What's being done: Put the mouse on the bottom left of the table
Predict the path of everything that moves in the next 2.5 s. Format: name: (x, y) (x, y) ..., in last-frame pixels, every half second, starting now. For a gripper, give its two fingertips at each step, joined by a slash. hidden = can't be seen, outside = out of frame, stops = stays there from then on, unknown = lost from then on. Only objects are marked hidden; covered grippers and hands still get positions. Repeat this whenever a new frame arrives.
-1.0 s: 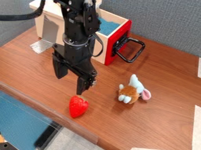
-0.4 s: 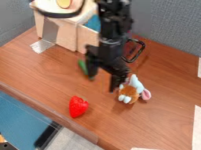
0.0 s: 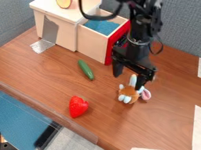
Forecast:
plush toy mouse: (133, 91) (132, 92) (128, 87) (112, 75) (66, 69) (42, 70)
black robot gripper: (117, 76)/(137, 90) (114, 87)/(133, 100) (111, 90)/(125, 100) (97, 80)/(106, 87) (50, 75)/(59, 82) (27, 77)/(35, 83)

